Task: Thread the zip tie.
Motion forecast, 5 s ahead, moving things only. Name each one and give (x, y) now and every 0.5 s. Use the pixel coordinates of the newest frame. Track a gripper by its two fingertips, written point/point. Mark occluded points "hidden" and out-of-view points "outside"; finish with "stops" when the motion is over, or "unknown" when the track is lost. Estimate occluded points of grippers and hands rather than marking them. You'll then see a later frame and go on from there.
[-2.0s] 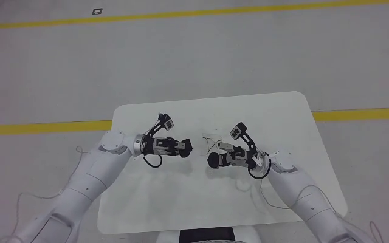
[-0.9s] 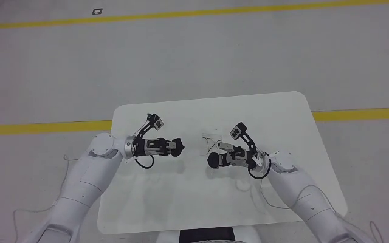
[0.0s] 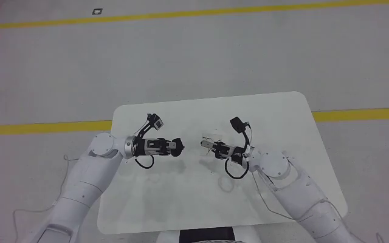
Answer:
robot's right gripper: (198, 142)/(213, 151) (192, 137)/(217, 140) (191, 139)/(219, 137) (191, 145)/(221, 135) (190, 150)/(219, 140) (186, 151)/(215, 140) (188, 149)/(215, 140) (200, 144)/(207, 142) stops

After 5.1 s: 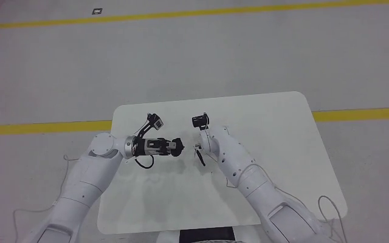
black zip tie: hidden hidden hidden hidden hidden hidden (199, 140) (202, 139) (200, 138) (201, 129) (199, 131)
robot's right gripper: (201, 146)/(206, 144) (201, 146)/(206, 145) (201, 146)/(206, 145) (203, 146)/(204, 145) (203, 144)/(203, 144) (199, 146)/(200, 146) (197, 142)/(197, 142) (199, 140)/(199, 140) (197, 137)/(197, 137) (196, 131)/(196, 130) (195, 132)/(195, 132)

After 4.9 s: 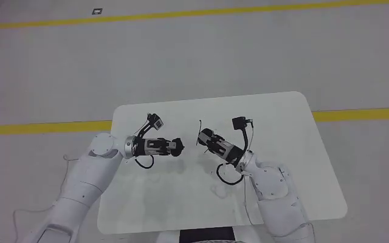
black zip tie: (199, 132) (198, 128) (200, 125) (201, 122) (202, 121) (202, 121) (200, 121) (196, 120) stops
robot's left gripper: (180, 145)/(180, 145) (186, 137)/(186, 137) (187, 134)/(187, 134) (187, 129)/(187, 129) stops
robot's right gripper: (195, 133)/(195, 133) (194, 129)/(194, 129) (195, 126)/(195, 126) (197, 123)/(197, 123) (198, 122)/(198, 122) (198, 122)/(198, 122) (192, 122)/(192, 122) (192, 121)/(192, 121) stops

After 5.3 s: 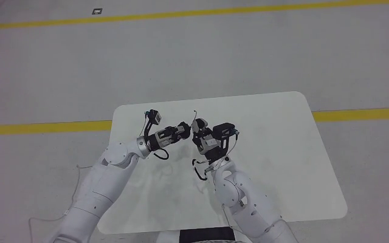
robot's right gripper: (191, 119)/(191, 119) (190, 119)/(191, 119) (191, 118)/(191, 118) (191, 118)/(191, 118) (191, 120)/(191, 119) (192, 120)/(193, 119) (189, 122)/(189, 122) (190, 121)/(190, 121) (191, 121)/(191, 121) (188, 123)/(189, 123) (181, 126)/(198, 121)

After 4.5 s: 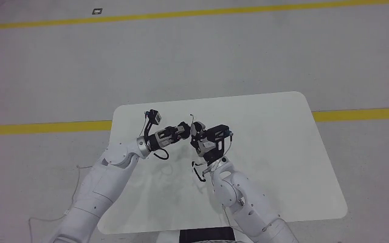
black zip tie: (191, 124) (191, 125) (191, 126) (191, 127) (187, 129) (182, 132) (176, 134) stops
robot's left gripper: (187, 126)/(187, 126) (187, 126)/(187, 126) (187, 126)/(187, 126) (187, 126)/(187, 126) (178, 134)/(178, 134) (170, 134)/(170, 133) (176, 138)/(176, 138) (176, 136)/(176, 136) stops
robot's right gripper: (188, 123)/(189, 123) (181, 126)/(198, 121) (189, 129)/(204, 125) (185, 134)/(209, 128) (194, 134)/(202, 137) (194, 135)/(196, 141) (194, 136)/(184, 150) (198, 133)/(183, 151) (199, 134)/(180, 157) (196, 129)/(179, 152) (193, 130)/(177, 150)

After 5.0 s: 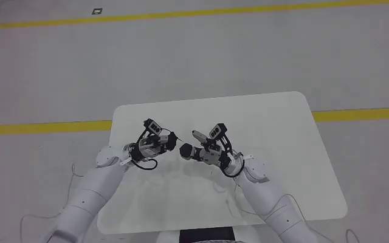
robot's right gripper: (193, 130)/(177, 150) (184, 133)/(176, 143) (179, 136)/(176, 140) (178, 136)/(176, 139) (177, 137)/(177, 138) (181, 135)/(181, 135) stops

